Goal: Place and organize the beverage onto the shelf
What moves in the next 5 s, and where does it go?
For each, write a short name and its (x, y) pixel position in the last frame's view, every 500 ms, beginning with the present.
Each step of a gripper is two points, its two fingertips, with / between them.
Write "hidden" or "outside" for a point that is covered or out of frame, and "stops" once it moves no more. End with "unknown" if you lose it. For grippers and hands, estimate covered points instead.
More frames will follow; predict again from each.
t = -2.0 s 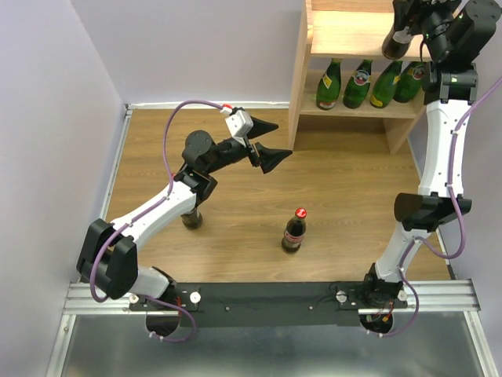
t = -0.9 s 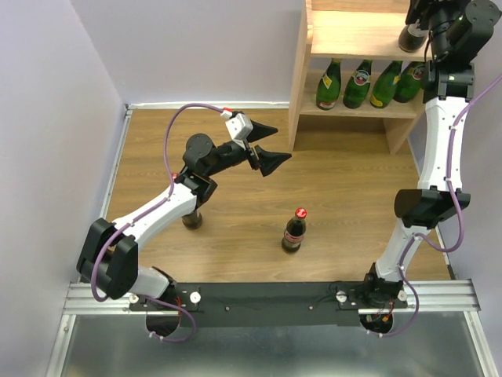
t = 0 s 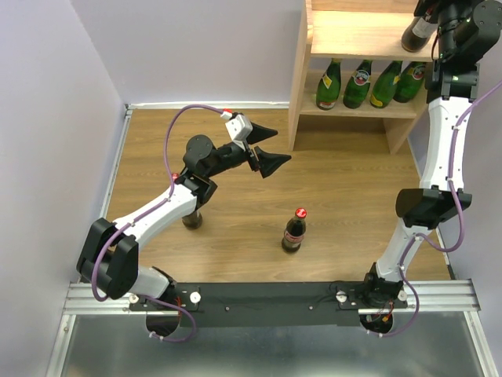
large cola bottle with red cap: (428, 18) (430, 17) (431, 17) (432, 15) (435, 13) (436, 13) (436, 13) (430, 13) (421, 12) (413, 11) (405, 13)
robot's left gripper: (278, 132)/(291, 155) (278, 132)/(291, 154) (279, 133)/(291, 155) (279, 133)/(291, 155) (280, 135)/(293, 156) (281, 135)/(293, 156) (283, 132)/(295, 154) (310, 82)/(326, 108) (322, 57)/(343, 84) (328, 38)/(352, 63) (339, 48)/(360, 71)

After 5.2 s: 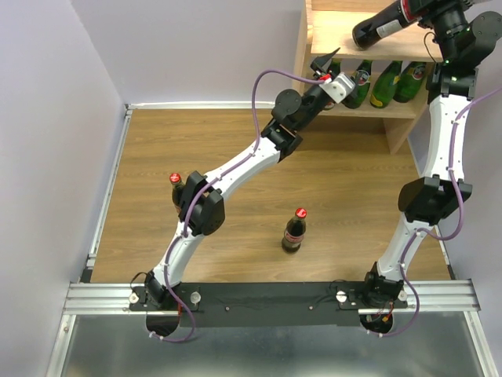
large cola bottle with red cap: (402, 14) (402, 19) (402, 27) (402, 31) (404, 32) (399, 40) (379, 58) (361, 76) (346, 94) (334, 115) (334, 142)
robot's left gripper: (339, 49)/(360, 70) (340, 47)/(360, 65) (340, 44)/(361, 62) (342, 48)/(361, 64) (347, 61)/(365, 83) (343, 66)/(362, 96) (343, 93)/(357, 122) (346, 91)/(361, 118) (334, 114)/(349, 136) (302, 122)/(319, 143) (287, 124)/(306, 144)
robot's right gripper: outside outside/(412, 1) outside/(403, 10) (403, 4)/(396, 18) (403, 5)/(396, 18) (407, 5)/(399, 17) (386, 35)/(382, 44) (333, 65)/(338, 68) (317, 85)/(327, 86) (316, 102)/(328, 100) (317, 132)/(331, 127)

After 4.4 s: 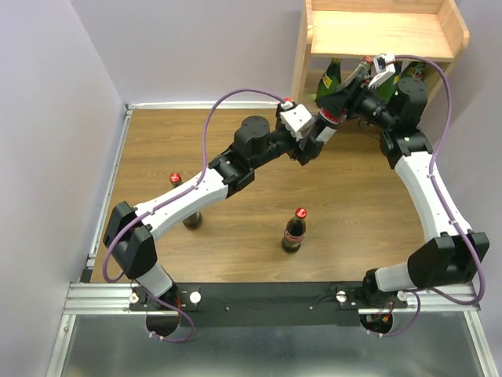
large cola bottle with red cap: (334, 110) (334, 137) (334, 164) (335, 172) (336, 180) (340, 185) (344, 191) stops
robot's left gripper: (306, 121)/(324, 142) (290, 127)/(308, 147) (277, 124)/(296, 143) (272, 126)/(292, 146) (270, 128)/(289, 147) (269, 128)/(289, 147) (269, 129)/(289, 148) (271, 126)/(290, 146) (279, 97)/(302, 116) (288, 88)/(312, 100) (287, 82)/(310, 92)
robot's right gripper: (316, 98)/(328, 97) (316, 126)/(330, 122) (318, 155)/(333, 149) (317, 169)/(332, 160) (319, 173)/(334, 162) (320, 179)/(336, 168) (323, 172)/(341, 158) (328, 174)/(351, 158) (334, 176)/(358, 156) (345, 154)/(374, 137) (354, 131)/(385, 124)

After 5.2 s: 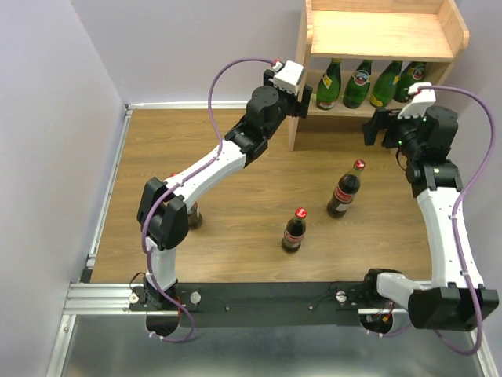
robot's left gripper: (285, 82)/(309, 92) (265, 89)/(291, 102) (275, 111)/(294, 134) (279, 100)/(298, 122) (288, 82)/(307, 95) (291, 74)/(310, 83) stops
robot's right gripper: (364, 125)/(394, 123) (376, 139)/(402, 137) (367, 193)/(384, 176) (366, 207)/(378, 188) (385, 184)/(405, 175) (412, 156)/(436, 158) (431, 122)/(454, 129) (429, 107)/(448, 112) (420, 99)/(440, 103) (421, 94)/(439, 97) (426, 90)/(434, 91)

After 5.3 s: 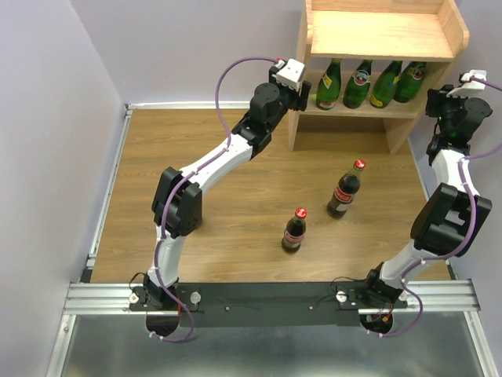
wooden shelf: (373, 71) (373, 71) (372, 71) (372, 72) (372, 72) (368, 75) (365, 78) (363, 81) (362, 84) stops
green bottle with yellow label: (329, 84) (329, 84) (329, 84) (329, 85) (328, 86) (325, 88) (322, 91) (320, 95) (318, 97) stops
green bottle with round emblem: (358, 84) (358, 84) (358, 84) (358, 85) (357, 86) (355, 88) (352, 91) (349, 95) (348, 97) stops
green bottle with yellow label: (387, 84) (387, 84) (386, 84) (386, 85) (386, 86) (383, 88) (380, 91) (378, 95) (377, 97) stops
green bottle with round emblem: (411, 80) (411, 80) (411, 81) (410, 81) (410, 82) (408, 84) (406, 87) (404, 91) (403, 94) stops
robot's left gripper: (290, 77)/(309, 86) (293, 78)/(308, 84) (297, 79)/(304, 81) (299, 80)/(304, 81) (298, 80)/(303, 82) (295, 83)/(300, 85) (291, 87)/(297, 89) (289, 90)/(295, 92) (287, 94)/(293, 96) (286, 96)/(292, 98) (283, 87)/(302, 94)
robot's right gripper: (429, 90)/(433, 90) (429, 90)/(433, 90) (429, 90)/(433, 90) (429, 90)/(433, 91) (428, 92)/(432, 92) (426, 94)/(430, 94) (423, 99)/(427, 99) (422, 102)/(426, 102) (421, 105)/(425, 106) (420, 107)/(425, 107) (407, 108)/(432, 110)

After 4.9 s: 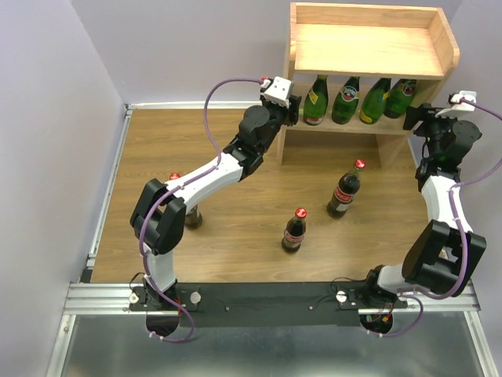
large cola bottle with red cap: (345, 191) (345, 191) (345, 191) (345, 191) (345, 191) (345, 191) (344, 192) (343, 193) (348, 186) (355, 156) (360, 131)
robot's left gripper: (285, 91)/(300, 97) (277, 86)/(300, 95) (260, 97)/(286, 109) (270, 118)/(291, 141) (277, 128)/(294, 155) (275, 130)/(293, 158) (276, 130)/(293, 157) (288, 136)/(303, 162) (311, 134)/(322, 161) (330, 134)/(340, 161) (347, 131)/(357, 158)
robot's right gripper: (409, 107)/(432, 109) (409, 109)/(440, 111) (402, 135)/(436, 131) (368, 191)/(392, 178) (358, 191)/(373, 175) (351, 183)/(363, 169) (343, 174)/(350, 164) (343, 168)/(347, 162) (350, 158)/(355, 153) (362, 122)/(368, 117) (368, 95)/(374, 91)

